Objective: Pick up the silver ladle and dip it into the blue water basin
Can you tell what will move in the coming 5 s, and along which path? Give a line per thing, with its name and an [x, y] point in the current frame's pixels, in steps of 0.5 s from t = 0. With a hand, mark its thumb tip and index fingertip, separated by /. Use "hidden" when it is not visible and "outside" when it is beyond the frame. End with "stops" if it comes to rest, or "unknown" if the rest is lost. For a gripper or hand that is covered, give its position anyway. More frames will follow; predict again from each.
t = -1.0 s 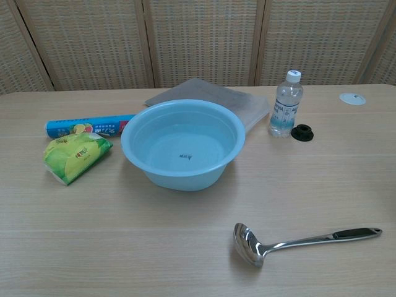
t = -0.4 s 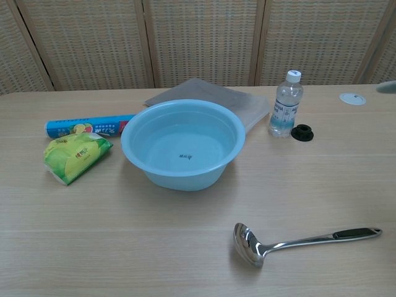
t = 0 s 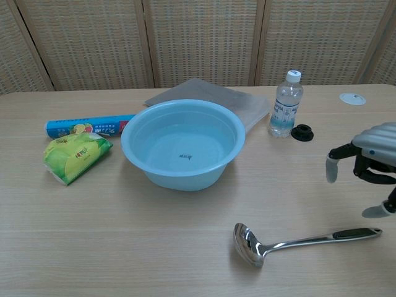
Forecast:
silver ladle: [299, 243] [299, 243] [299, 243] [299, 243] [299, 245] [300, 253] [302, 239] [318, 208] [347, 177] [343, 115] [287, 83]
five-fingered robot hand: [363, 214]/[332, 182] [346, 236]/[321, 209] [345, 239]/[327, 220] [346, 243]/[330, 227] [350, 242]/[337, 230] [351, 239]/[342, 231] [362, 224]/[352, 215] [375, 212]/[365, 202] outside outside [338, 61]/[329, 53]

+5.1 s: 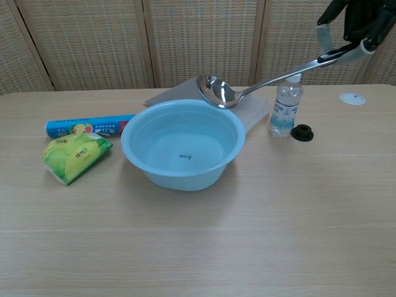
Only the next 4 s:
silver ladle: [275, 79] [254, 84] [231, 92] [225, 108] [233, 121] [232, 139] [232, 134] [229, 109] [236, 103]
five-fingered robot hand: [338, 61]/[329, 53] [296, 66]/[293, 58] [265, 71]/[260, 66] [255, 81]/[250, 74] [262, 92]/[257, 85] [267, 115]/[261, 110] [265, 111]/[262, 105] [266, 89]/[263, 83] [272, 80]/[269, 74]

